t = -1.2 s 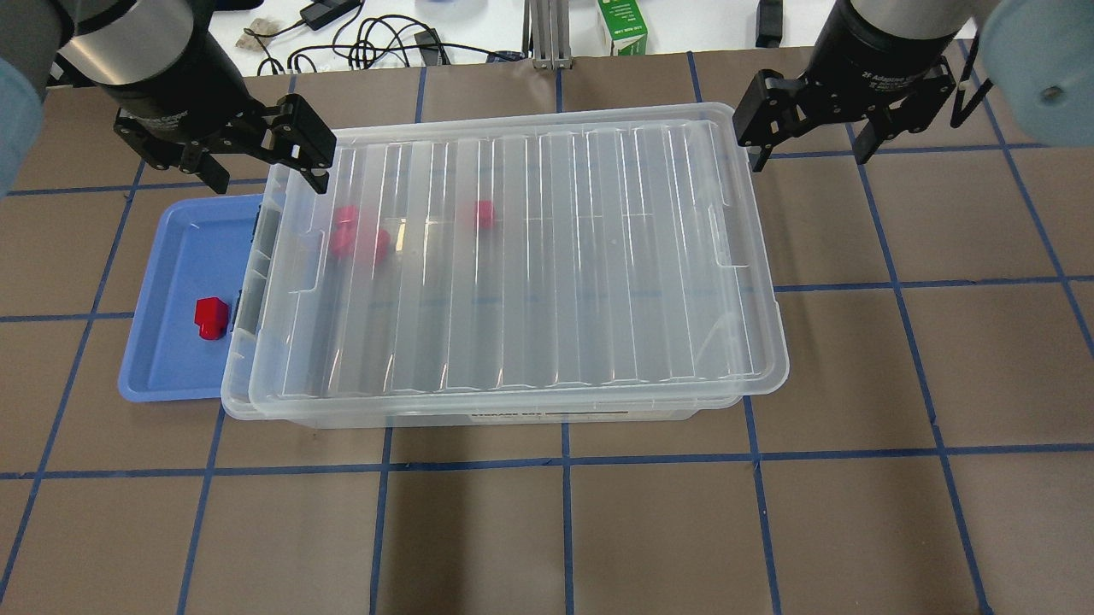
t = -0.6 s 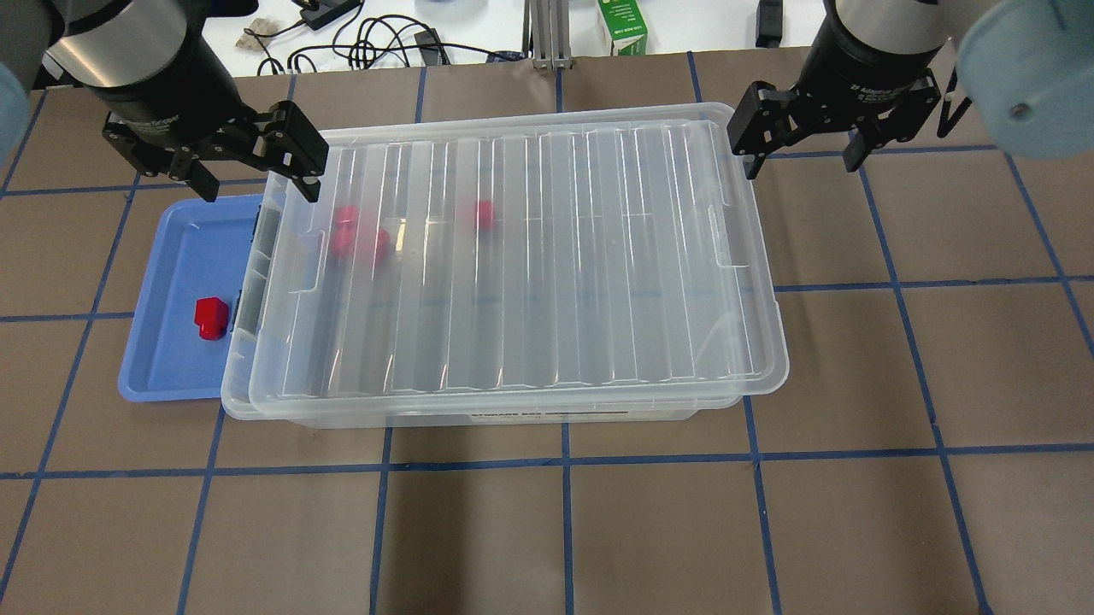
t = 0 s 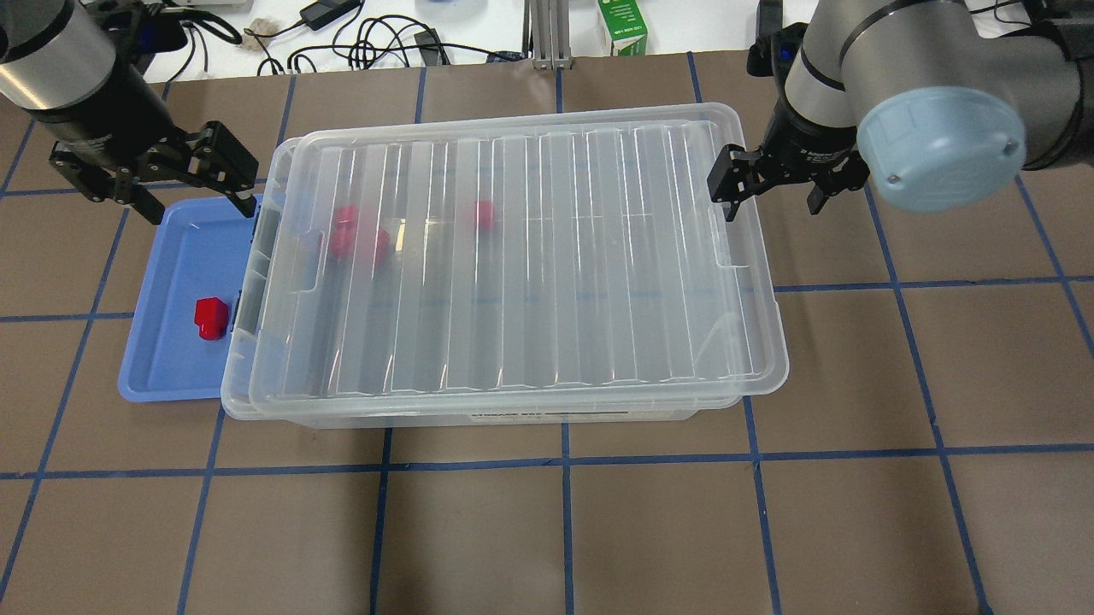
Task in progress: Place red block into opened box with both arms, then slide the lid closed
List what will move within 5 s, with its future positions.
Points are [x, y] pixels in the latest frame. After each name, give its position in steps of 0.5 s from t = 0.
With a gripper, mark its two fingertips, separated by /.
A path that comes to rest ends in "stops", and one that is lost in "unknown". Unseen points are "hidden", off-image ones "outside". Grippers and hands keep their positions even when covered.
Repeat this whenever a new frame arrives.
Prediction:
clear plastic lid: [518, 258] [518, 258] [531, 257] [563, 255] [623, 253] [660, 251] [687, 249] stops
red block: [212, 318] [212, 318] [212, 318] [212, 318] [212, 318] [209, 318] [203, 314] [175, 282] [185, 233] [309, 255] [348, 305]
robot's left gripper: [167, 216]/[252, 209] [103, 246]/[173, 236] [120, 276]/[180, 267] [166, 310]/[221, 303] [190, 331]/[243, 324] [192, 324]/[239, 318] [204, 319]/[224, 316] [166, 283]/[188, 280] [179, 230]/[205, 228] [309, 252]/[335, 253] [349, 304]/[372, 305]
robot's right gripper: [731, 211]/[808, 206] [725, 226]/[797, 221] [750, 227]/[822, 218] [788, 227]/[862, 213] [842, 222]/[919, 207] [893, 220]/[972, 207] [914, 221]/[994, 211] [910, 199]/[992, 191] [912, 159]/[1003, 153] [809, 161]/[903, 161] [752, 165]/[845, 166]

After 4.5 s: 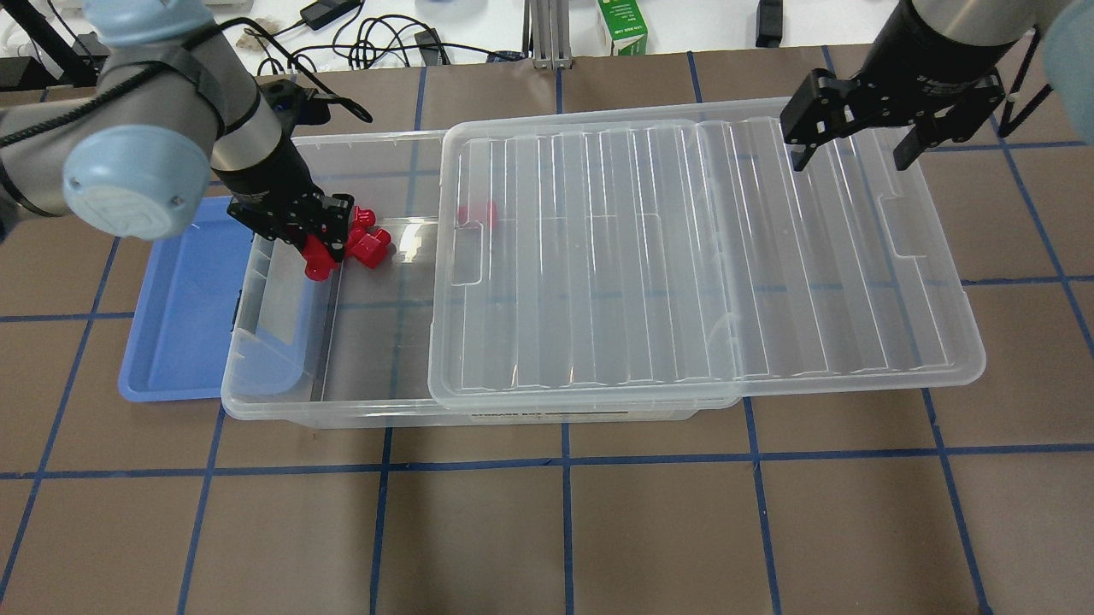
clear plastic lid: [692, 249] [692, 249] [692, 249] [692, 249] [692, 249] [692, 249] [692, 249] [647, 251] [598, 253] [539, 256] [522, 258]
red block: [318, 258] [351, 309] [365, 331] [377, 350] stops
robot's left gripper: [314, 256]/[339, 257] [350, 307]/[373, 309] [361, 339]/[383, 339] [360, 341]/[387, 340] [319, 293]/[384, 290] [261, 226]/[340, 221] [225, 201]/[313, 196] [220, 197]/[309, 193] [215, 189]/[305, 186] stops
robot's right gripper: [801, 162]/[895, 162] [751, 165]/[844, 166] [750, 167]/[843, 166] [753, 166]/[846, 165] [882, 150]/[975, 148] [1007, 185]/[1086, 173] [975, 233]/[1046, 223] [930, 236]/[1001, 232] [848, 232]/[920, 234] [784, 234]/[856, 238] [770, 226]/[844, 229]

